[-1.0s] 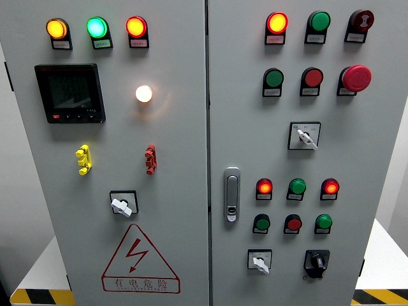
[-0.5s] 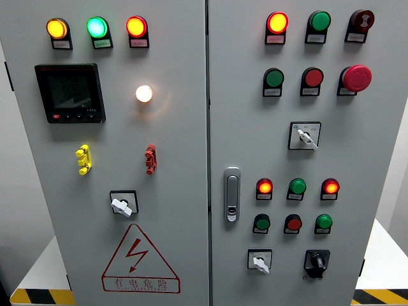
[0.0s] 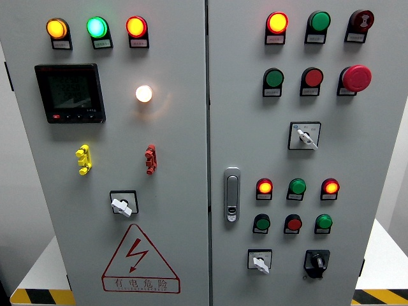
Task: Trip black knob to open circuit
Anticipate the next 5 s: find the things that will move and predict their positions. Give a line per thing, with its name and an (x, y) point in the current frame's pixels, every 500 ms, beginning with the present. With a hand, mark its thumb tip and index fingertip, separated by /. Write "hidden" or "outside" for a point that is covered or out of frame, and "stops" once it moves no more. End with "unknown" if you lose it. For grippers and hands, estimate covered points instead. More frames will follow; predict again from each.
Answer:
robot hand: outside outside outside outside outside (345, 305)/(355, 295) (338, 305)/(349, 289) (328, 300)/(338, 280) (319, 296)/(329, 276) (314, 294)/(324, 275) (312, 294)/(322, 272)

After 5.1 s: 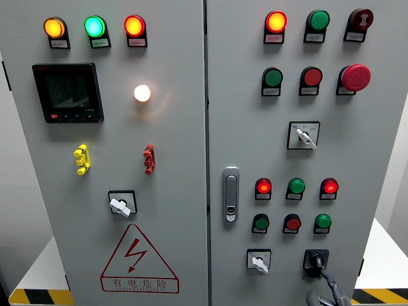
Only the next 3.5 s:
robot hand: (312, 293)/(322, 271) (307, 295)/(319, 273) (302, 296)/(313, 275) (301, 295)/(312, 275) (305, 296)/(315, 276) (314, 297)/(322, 277) (323, 302)/(331, 281) (329, 305)/(338, 293)

